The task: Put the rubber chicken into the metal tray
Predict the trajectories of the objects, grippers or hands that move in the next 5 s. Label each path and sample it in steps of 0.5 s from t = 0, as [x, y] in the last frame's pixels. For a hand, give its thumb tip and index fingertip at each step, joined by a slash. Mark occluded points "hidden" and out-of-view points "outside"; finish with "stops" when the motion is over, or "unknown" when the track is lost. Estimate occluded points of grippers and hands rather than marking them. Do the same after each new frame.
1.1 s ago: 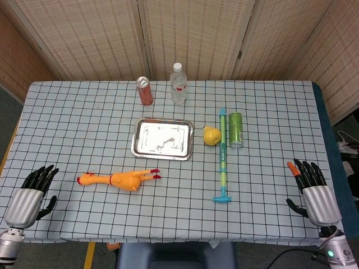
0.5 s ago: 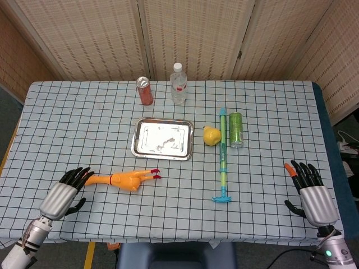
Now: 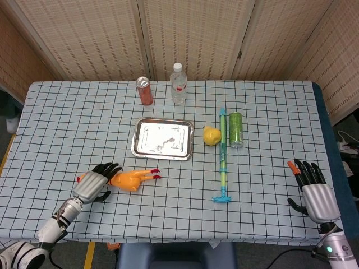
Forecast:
orange rubber chicken: [121, 180] [121, 180] [125, 180] [138, 187] [148, 194] [155, 195] [160, 198] [158, 198] [157, 196] [157, 193] [157, 191]
left robot hand: [109, 192]/[122, 168] [113, 187]/[123, 168] [118, 187]/[125, 173] [129, 193]/[137, 180] [140, 199]/[149, 186] [146, 199]/[156, 186] [151, 200]/[161, 188] [151, 201]/[161, 189] [149, 199]/[159, 187] [149, 196]/[158, 184] [150, 195]/[159, 182]
right robot hand: [289, 200]/[289, 163] [289, 198]/[289, 162] [280, 203]/[278, 165] [244, 211]/[236, 172] [204, 214]/[190, 175] [183, 215]/[170, 180] [177, 209]/[168, 189] [179, 207]/[171, 189] [182, 209]/[170, 185] [187, 216]/[170, 176] [186, 211]/[172, 171]

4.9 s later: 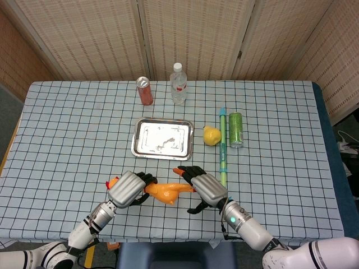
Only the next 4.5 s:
orange rubber chicken: [155, 190] [165, 195] [164, 192] [164, 189] [163, 181] [160, 171] [158, 138] [163, 138] [169, 144] [168, 144]
left robot hand: [148, 194]/[156, 182] [158, 198]/[167, 186] [156, 196]/[165, 183] [154, 193]/[162, 181] [147, 186]/[152, 176] [141, 177]/[146, 167] [142, 146]/[145, 136] [148, 144]/[154, 132] [150, 151]/[158, 126] [135, 167]/[145, 140]
right robot hand: [188, 211]/[174, 170] [176, 212]/[164, 175] [174, 207]/[169, 184] [178, 205]/[171, 178] [192, 198]/[181, 159] [210, 187]/[201, 145] [232, 178]/[225, 137] [238, 175]/[231, 136] [248, 182]/[240, 142] [264, 193]/[257, 152]

